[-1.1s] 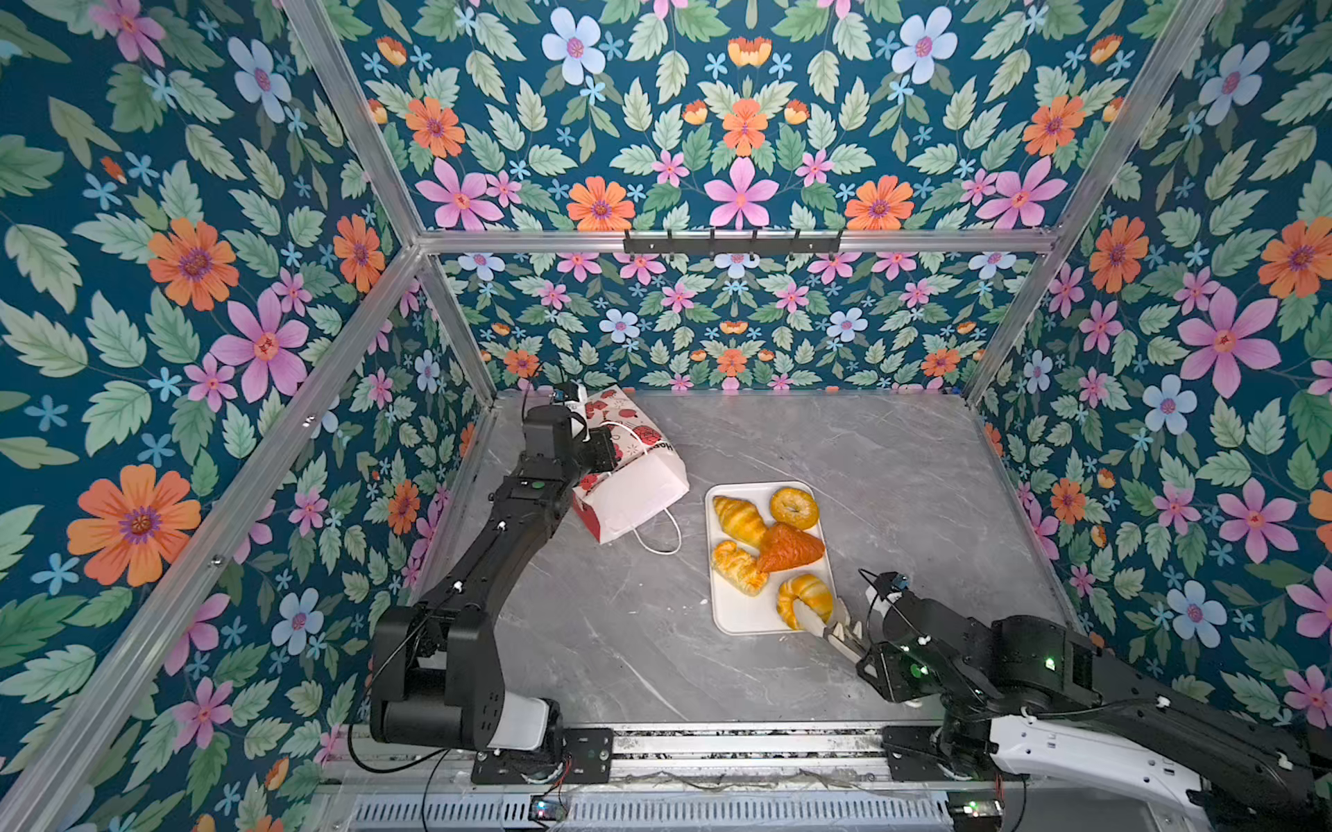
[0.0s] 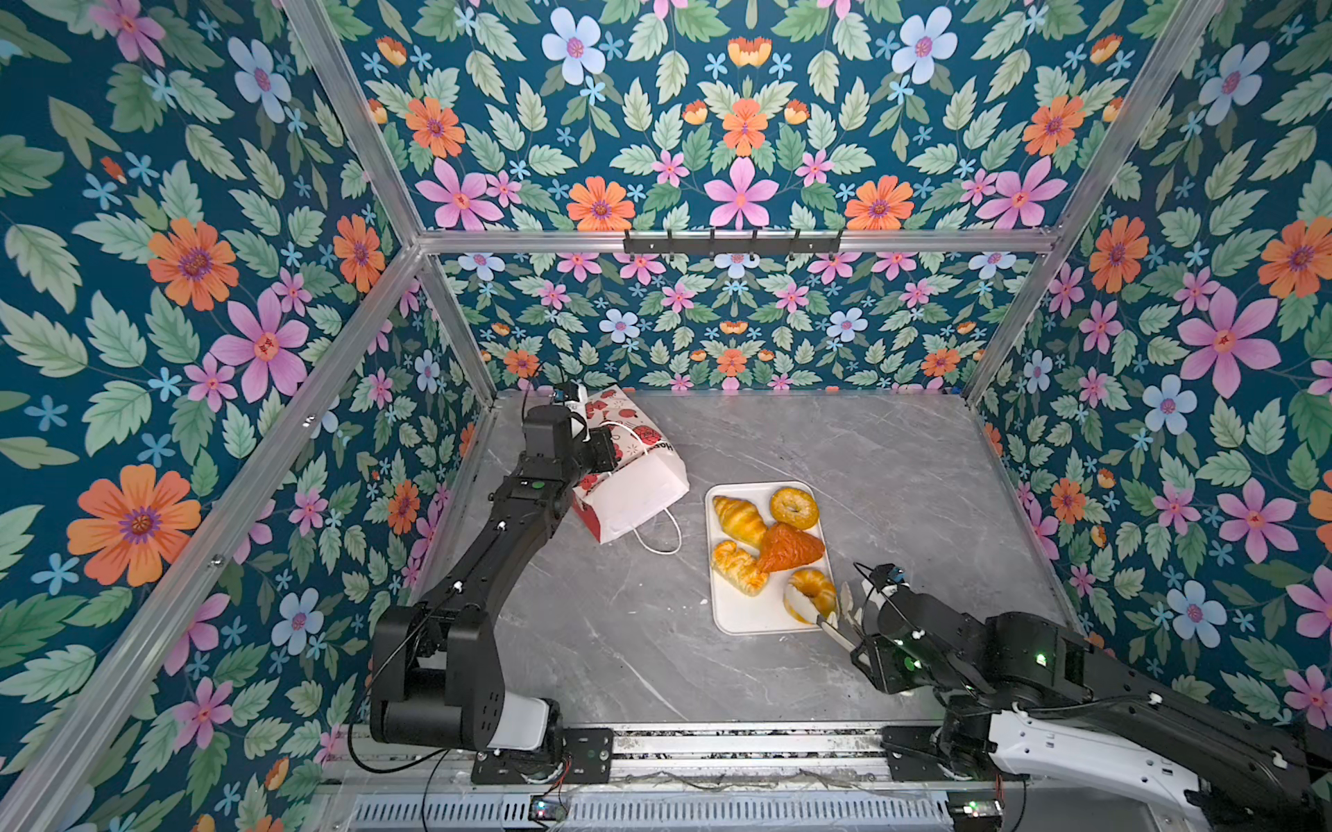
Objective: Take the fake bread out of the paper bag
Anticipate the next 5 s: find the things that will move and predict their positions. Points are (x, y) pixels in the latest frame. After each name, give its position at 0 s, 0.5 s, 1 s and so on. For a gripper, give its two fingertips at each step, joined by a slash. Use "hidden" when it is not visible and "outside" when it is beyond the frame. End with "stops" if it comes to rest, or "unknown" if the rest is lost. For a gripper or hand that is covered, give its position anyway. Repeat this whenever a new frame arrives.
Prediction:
red and white paper bag: (624, 464) (624, 464) (624, 462) (624, 460) (626, 464) (624, 469) (639, 474) (656, 468) (680, 454) (677, 454) (668, 458)
metal tongs with pale tips: (845, 630) (856, 601) (901, 583) (895, 565) stops
robot's left gripper: (609, 431)/(609, 431) (609, 430)/(609, 430) (608, 423)/(608, 423) (608, 423)/(608, 423) (608, 412)/(608, 412) (607, 394)/(607, 394) (614, 380)/(614, 380) (641, 359)/(641, 359) (656, 350)/(656, 350) (650, 368)/(651, 368) (614, 382)/(614, 382)
robot's right gripper: (853, 659)/(875, 654) (853, 632)/(873, 627) (906, 608)/(928, 613) (887, 581)/(909, 589) (879, 576)/(920, 594) (885, 563)/(926, 582) (881, 563)/(921, 582) (877, 562)/(917, 580) (874, 562)/(913, 580) stops

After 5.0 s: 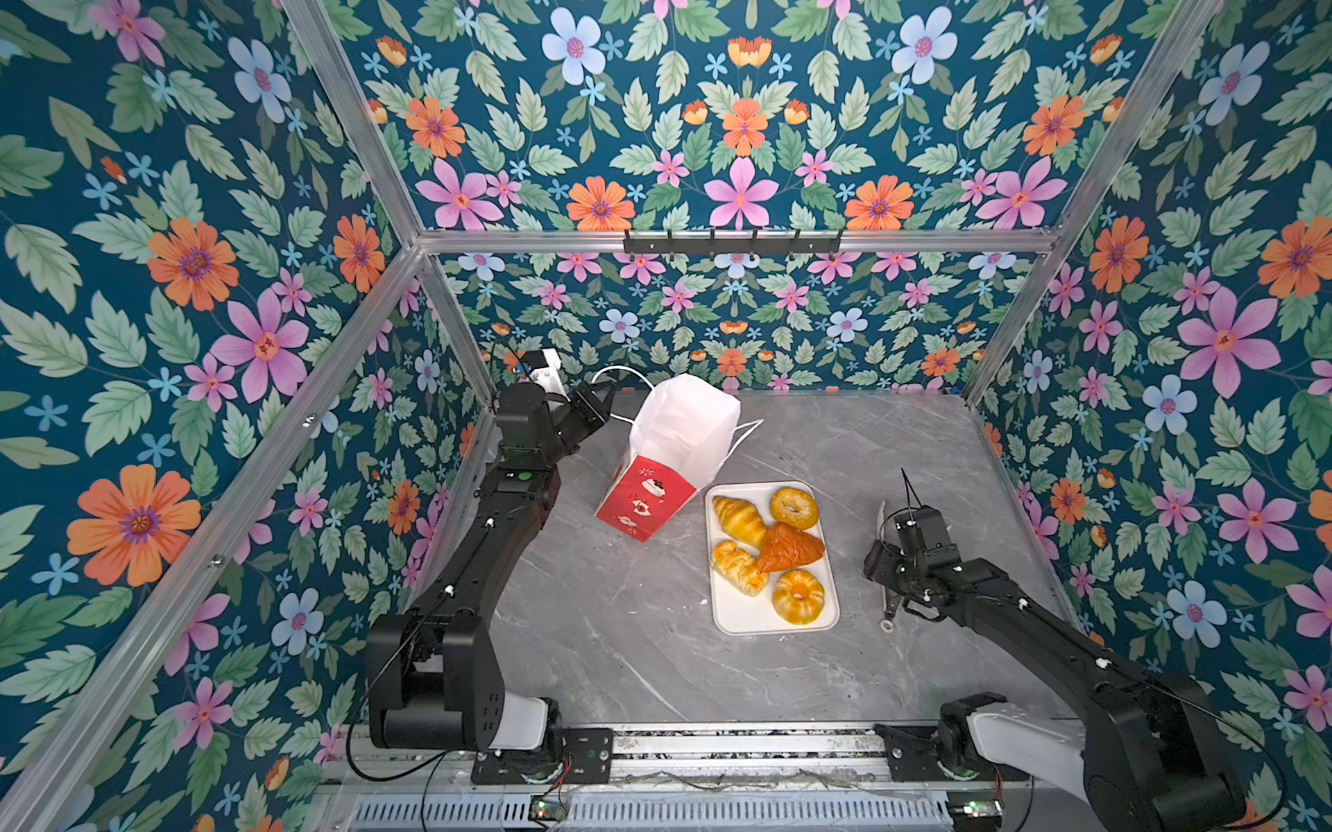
red and white paper bag: (668, 458) (652, 455) (636, 454) stops
robot's left gripper: (614, 382)/(614, 382) (583, 399)/(583, 399) (566, 414)/(567, 413) (552, 415)/(570, 404) (546, 404)/(569, 390) (495, 400)/(533, 386) (446, 526)/(493, 499) (487, 544)/(531, 522) (505, 518)/(550, 503) (523, 506)/(571, 497) (519, 507)/(570, 497)
robot's right gripper: (867, 561)/(905, 578) (865, 562)/(903, 579) (862, 562)/(899, 579) (861, 562)/(899, 579) (861, 562)/(898, 579) (859, 560)/(896, 577) (857, 549)/(896, 561) (867, 534)/(909, 541) (883, 518)/(927, 525) (898, 504)/(943, 511) (896, 508)/(937, 512)

